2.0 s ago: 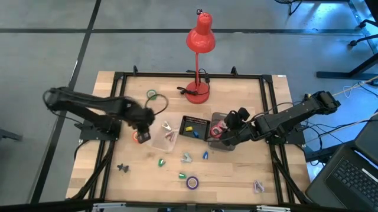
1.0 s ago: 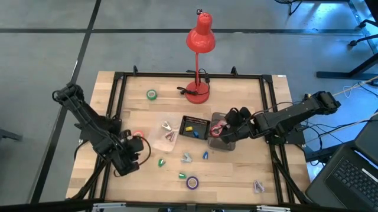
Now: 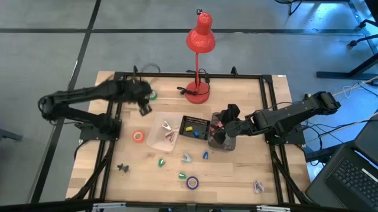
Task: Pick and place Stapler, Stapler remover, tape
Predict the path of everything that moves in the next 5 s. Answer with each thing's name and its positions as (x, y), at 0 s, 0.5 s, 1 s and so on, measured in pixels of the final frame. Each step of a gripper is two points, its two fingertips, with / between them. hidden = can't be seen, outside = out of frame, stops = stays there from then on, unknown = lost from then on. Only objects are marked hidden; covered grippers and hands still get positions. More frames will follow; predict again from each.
green tape roll: (152, 94) (152, 94) (152, 94) (152, 94) (158, 101) (166, 110) (174, 120) (183, 123) (188, 126) (193, 127) (199, 126)
robot's left gripper: (146, 95)/(148, 99) (145, 88)/(149, 90) (147, 93)/(150, 95) (146, 92)/(149, 94) (147, 85)/(148, 85) (170, 87)/(170, 87) (176, 114)/(176, 115) (182, 117)/(182, 118) (190, 121)/(190, 122) (190, 122)/(190, 123) (193, 123)/(193, 124)
robot's right gripper: (210, 125)/(216, 116) (210, 125)/(215, 116) (211, 125)/(216, 116) (210, 126)/(216, 117) (210, 126)/(216, 117) (206, 131)/(210, 121) (198, 140)/(200, 128) (191, 141)/(192, 129) (191, 141)/(192, 129) (190, 140)/(191, 129) (189, 135)/(189, 133)

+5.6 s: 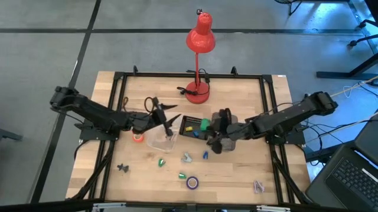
green tape roll: (205, 125) hidden hidden hidden hidden (219, 143) stops
robot's right gripper: (202, 131)/(203, 130) (217, 143)/(218, 142) (226, 143)/(226, 142) (215, 144)/(219, 137) (205, 160)/(207, 151) (196, 175)/(197, 166) (187, 180)/(188, 171) (184, 178)/(185, 170) (185, 180)/(186, 173) (183, 178)/(184, 172) (182, 176)/(182, 174)

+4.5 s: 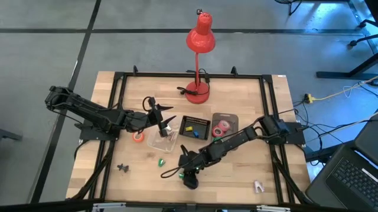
green staple remover: (182, 175) (182, 174) hidden hidden hidden hidden (199, 126) stops
robot's left gripper: (173, 108)/(176, 115) (173, 108)/(176, 115) (173, 109)/(176, 117) (174, 109)/(176, 117) (173, 110)/(175, 118) (173, 113)/(175, 121) (167, 119)/(168, 128) (148, 131)/(147, 138) (142, 134)/(142, 140) (132, 151)/(132, 155) (124, 163)/(124, 167)
robot's right gripper: (183, 178)/(184, 172) (182, 176)/(182, 174) (196, 150)/(197, 149) (198, 126)/(198, 124) (200, 126)/(200, 125) (198, 128)/(200, 120) (203, 127)/(206, 118) (219, 152)/(222, 141) (236, 134)/(237, 124) (244, 135)/(242, 126) (246, 138)/(243, 129)

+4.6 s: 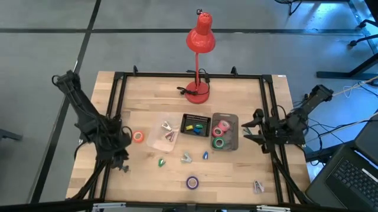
black staple remover: (123, 168) (123, 168) (123, 168) (123, 168) hidden hidden hidden hidden (163, 135) (162, 131) (160, 131)
robot's left gripper: (128, 156)/(129, 159) (123, 164)/(123, 167) (119, 165)/(120, 168) (114, 161)/(113, 165) (126, 166)/(125, 170) (129, 168)/(128, 172) (131, 167)/(131, 169) (144, 163)/(144, 164) (158, 133)/(157, 134) (157, 132)/(157, 133) (156, 127)/(155, 134)

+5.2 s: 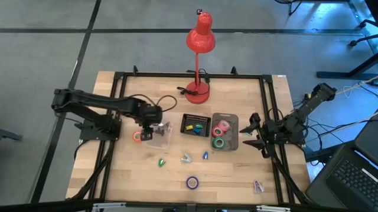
orange tape roll: (138, 136) (138, 136) (138, 136) (138, 136) (143, 134) (155, 128) (172, 125) (188, 125) (189, 126) (189, 126) (197, 124)
robot's left gripper: (152, 124)/(152, 131) (138, 123)/(140, 130) (133, 124)/(137, 129) (134, 129)/(137, 134) (132, 134)/(132, 135) (146, 132)/(147, 133) (178, 118)/(178, 119) (191, 119)/(191, 121) (192, 121)/(191, 122) (192, 121)/(192, 122) (189, 109)/(191, 120)
robot's right gripper: (243, 142)/(240, 132) (244, 144)/(240, 134) (240, 145)/(236, 136) (239, 146)/(236, 136) (239, 146)/(236, 136) (239, 145)/(236, 136) (229, 140)/(228, 131) (208, 142)/(207, 132) (186, 139)/(187, 129) (185, 133)/(185, 131) (192, 129)/(192, 127)

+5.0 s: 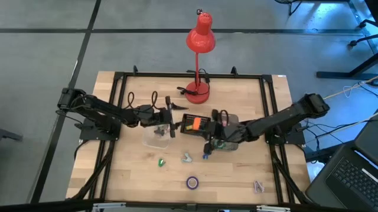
orange tape roll: (197, 124) (224, 118) hidden hidden hidden hidden hidden hidden hidden (229, 137) (229, 137)
robot's left gripper: (189, 109)/(191, 120) (180, 101)/(185, 111) stops
robot's right gripper: (192, 129)/(192, 127) (221, 124)/(221, 123) (225, 132)/(226, 131) (225, 137)/(226, 136) (225, 138)/(227, 134) (213, 139)/(216, 131) (205, 155)/(205, 146) (205, 163)/(203, 154) (210, 159)/(207, 152) (209, 156)/(205, 150) (207, 158)/(203, 152)

